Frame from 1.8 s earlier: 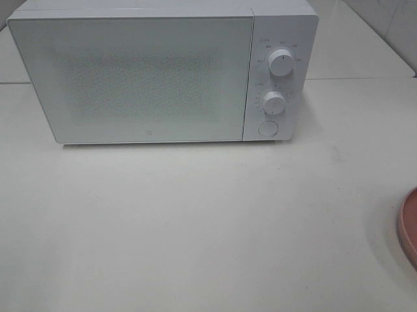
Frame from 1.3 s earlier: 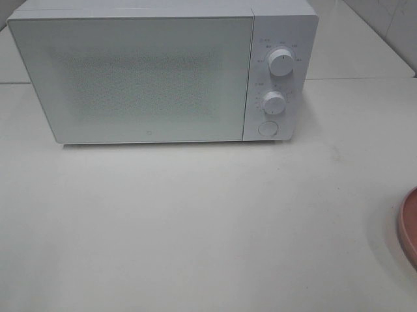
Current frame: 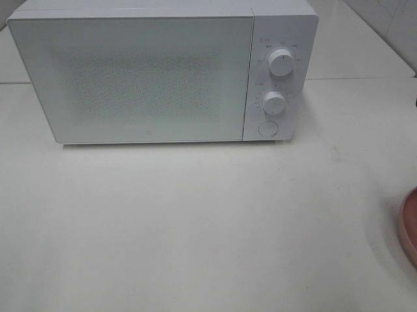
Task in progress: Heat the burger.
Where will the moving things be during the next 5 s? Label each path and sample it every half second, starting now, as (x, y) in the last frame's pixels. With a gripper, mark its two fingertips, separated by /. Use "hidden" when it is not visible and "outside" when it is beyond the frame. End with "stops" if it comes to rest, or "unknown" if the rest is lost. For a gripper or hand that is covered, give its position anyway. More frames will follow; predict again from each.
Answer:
black robot gripper: outside outside (355, 73)/(359, 67) (306, 102)/(311, 97) (282, 123)/(286, 119) (270, 121)/(275, 117) (271, 119)/(276, 116) (277, 128)/(281, 129) (278, 136)/(281, 140) (273, 137)/(275, 141) (268, 138)/(269, 143)

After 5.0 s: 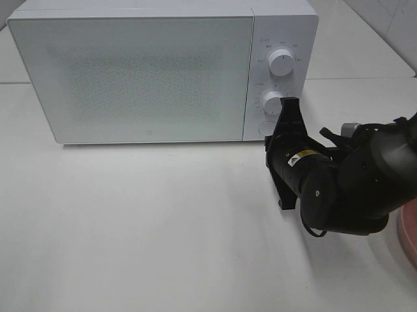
white microwave door: (139, 80) (139, 80) (139, 80) (139, 80) (134, 87) (104, 120) (73, 146) (39, 162) (33, 166) stops
black robot gripper: (268, 138)/(269, 143) (265, 134)/(265, 139) (263, 130)/(263, 135) (266, 125)/(267, 130) (265, 124)/(266, 129) (263, 124)/(264, 130) (263, 124)/(264, 130) (265, 123)/(266, 128) (260, 142)/(263, 147) (286, 166)/(294, 168) (332, 190)/(348, 187)

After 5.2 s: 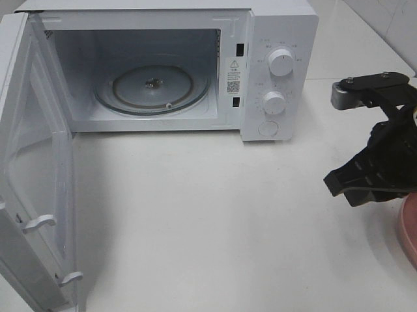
black robot gripper: (351, 200)/(370, 195) (363, 217)/(384, 210) (375, 234)/(398, 224) (388, 251)/(412, 239) (393, 255)/(413, 240) (399, 260)/(415, 240) (405, 262)/(416, 244) (412, 243)/(416, 235) (410, 235)/(416, 229) (407, 237)/(414, 231) (399, 237)/(405, 231)

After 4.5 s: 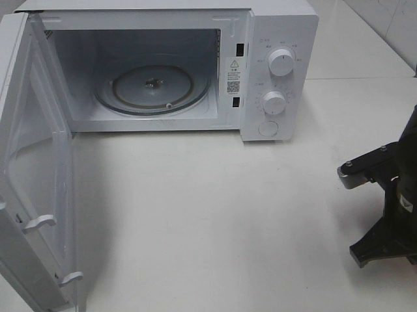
pink plate: hidden (414, 233) (383, 229) (351, 210) (320, 192) (273, 189) (240, 180) (217, 153) (203, 148) (197, 148) (190, 131)
burger: hidden hidden hidden (330, 180) (299, 167) (248, 167) (213, 163) (191, 136) (178, 129) (173, 129) (166, 113)
black robot gripper: (407, 237)/(414, 231) (399, 237)/(405, 231) (375, 231)/(380, 222) (357, 211)/(360, 197) (329, 193)/(331, 180) (290, 190)/(290, 177) (264, 175)/(264, 162) (244, 140)/(243, 128) (236, 128)/(234, 115) (233, 123)/(232, 111) (221, 109)/(220, 97)

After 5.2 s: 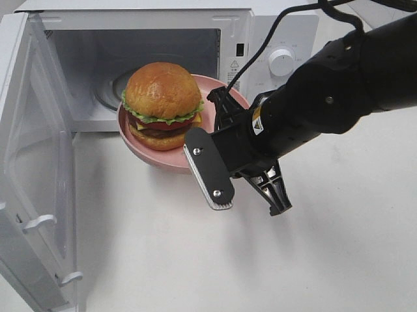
pink plate: (186, 123) (165, 114) (154, 104) (149, 94) (151, 88) (156, 84) stops
burger: (163, 106) (145, 96) (137, 86) (131, 74) (132, 66) (137, 65) stops
black robot gripper: (216, 103)/(215, 91) (191, 92)/(191, 82) (179, 82)/(179, 72) (171, 75)/(171, 65) (170, 72)/(169, 63) (172, 73)/(171, 64) (169, 75)/(168, 66) (167, 109)/(169, 65) (177, 125)/(184, 70) (200, 140)/(216, 96) (266, 172)/(300, 200)

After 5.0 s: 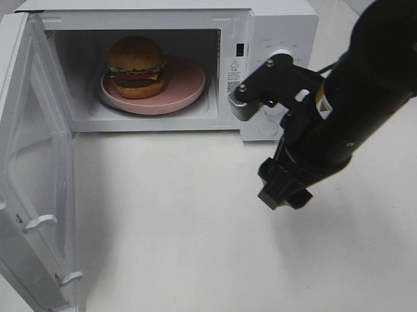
black robot gripper: (266, 172)/(300, 200) (332, 192)/(353, 213) (397, 212)/(406, 226) outside outside outside outside outside outside outside outside

